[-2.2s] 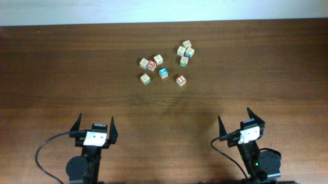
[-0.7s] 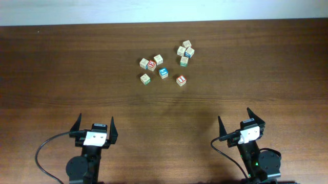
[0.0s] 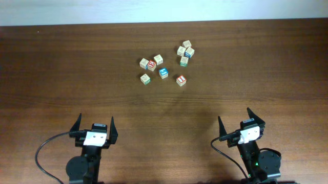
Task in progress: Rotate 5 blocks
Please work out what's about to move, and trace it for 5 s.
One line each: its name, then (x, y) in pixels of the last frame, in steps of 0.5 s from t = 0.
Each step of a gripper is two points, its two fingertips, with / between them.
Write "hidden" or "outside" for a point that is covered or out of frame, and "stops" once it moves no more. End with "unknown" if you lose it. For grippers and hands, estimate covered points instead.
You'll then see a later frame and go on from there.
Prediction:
robot's left gripper: (82, 114)/(111, 117) (82, 114)/(111, 117) (82, 114)/(111, 117) (82, 114)/(111, 117) (87, 112)/(115, 118) (89, 103)/(118, 113) (90, 69)/(117, 80) (100, 65)/(122, 70) stops
robot's right gripper: (220, 117)/(246, 108) (220, 117)/(246, 108) (220, 117)/(246, 108) (220, 117)/(246, 108) (217, 118)/(242, 108) (216, 107)/(242, 94) (209, 68)/(233, 57) (190, 61)/(207, 53) (177, 77)/(188, 71) (179, 78)/(186, 75) (176, 82)/(185, 78)

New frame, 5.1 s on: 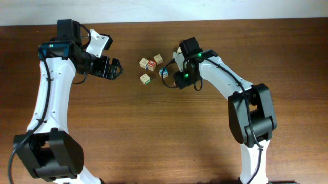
red letter I block: hidden hidden (179, 81) hidden hidden hidden (178, 81) (178, 81) (179, 81) (181, 87) (184, 97)
robot's right gripper: (177, 84)/(186, 80) (175, 80)/(184, 75) (172, 80)/(182, 71) (175, 85)/(181, 78) (178, 88)/(184, 84) (178, 76)/(188, 71) (173, 77)/(182, 73) (172, 80)/(180, 75) (174, 84)/(181, 79) (177, 88)/(183, 85) (180, 98)/(186, 97)

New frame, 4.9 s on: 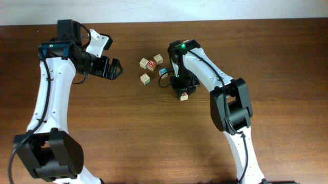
blue number 5 block: (163, 73) (163, 73) (163, 73) (163, 73) (163, 73) (163, 73) (165, 76) (167, 79) (169, 90) (172, 99) (174, 103)
robot's right gripper: (180, 97)/(185, 96) (178, 100)/(189, 98) (167, 73)/(181, 71) (162, 71)/(172, 68) (157, 72)/(166, 68) (157, 72)/(166, 68) (159, 72)/(165, 69) (164, 77)/(168, 76) (164, 88)/(168, 87) (169, 97)/(173, 97) (170, 104)/(174, 103)

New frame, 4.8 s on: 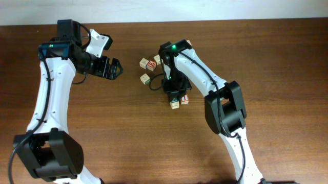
wooden block with green side: (145, 79) (145, 79) (145, 79) (145, 79) (145, 79) (145, 79) (145, 79) (145, 79) (153, 90) (162, 98) (167, 99)
robot's left gripper: (101, 65)/(122, 71) (101, 65)/(122, 71) (101, 65)/(122, 71) (101, 65)/(122, 71) (101, 65)/(122, 71) (100, 63)/(122, 68) (58, 66)/(82, 59) stops
robot's right gripper: (172, 101)/(175, 100) (170, 101)/(173, 100) (169, 98)/(175, 96) (168, 98)/(176, 96) (158, 80)/(167, 78) (140, 75)/(149, 73) (141, 77)/(149, 73) (142, 78)/(147, 75) (149, 87)/(154, 86) (160, 101)/(166, 100) (166, 97)/(172, 96)

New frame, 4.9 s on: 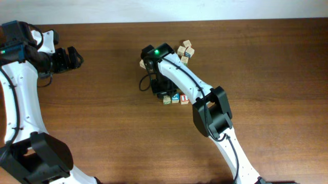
red letter I block: (184, 99) (187, 100) (189, 100) (189, 100) (189, 100) (189, 100) (189, 100) (191, 101) (193, 101) stops
blue number 5 block: (175, 98) (179, 97) (182, 96) (182, 96) (182, 96) (182, 96) (182, 96) (185, 95) (188, 94) stops
wooden block with green side: (167, 100) (169, 98) (171, 97) (171, 97) (171, 97) (171, 97) (171, 97) (175, 96) (179, 95) stops
wooden block with green side: (184, 61) hidden hidden (184, 61) (184, 61) (167, 79) (159, 95) (164, 96) (169, 97) stops
robot's right gripper: (164, 98)/(170, 97) (166, 97)/(176, 95) (163, 68)/(173, 67) (183, 54)/(193, 55) (181, 60)/(188, 61) (165, 75)/(171, 76) (156, 95)/(163, 95) (161, 98)/(168, 98) (167, 93)/(175, 93) (156, 62)/(165, 61) (149, 55)/(162, 53)

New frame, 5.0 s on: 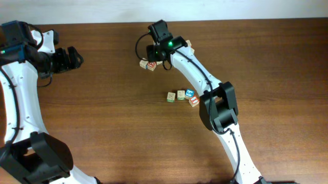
pale wooden block: (158, 60) hidden hidden hidden (162, 76) (158, 91) (159, 96) stops
robot's right gripper: (149, 55)/(162, 53) (158, 58)/(165, 56) (161, 65)/(168, 63) (158, 59)/(165, 57) (160, 71)/(165, 69) (155, 92)/(161, 92) (155, 96)/(165, 95) (172, 70)/(178, 69) (207, 70)/(210, 70) (204, 84)/(208, 84) (196, 90)/(199, 91)

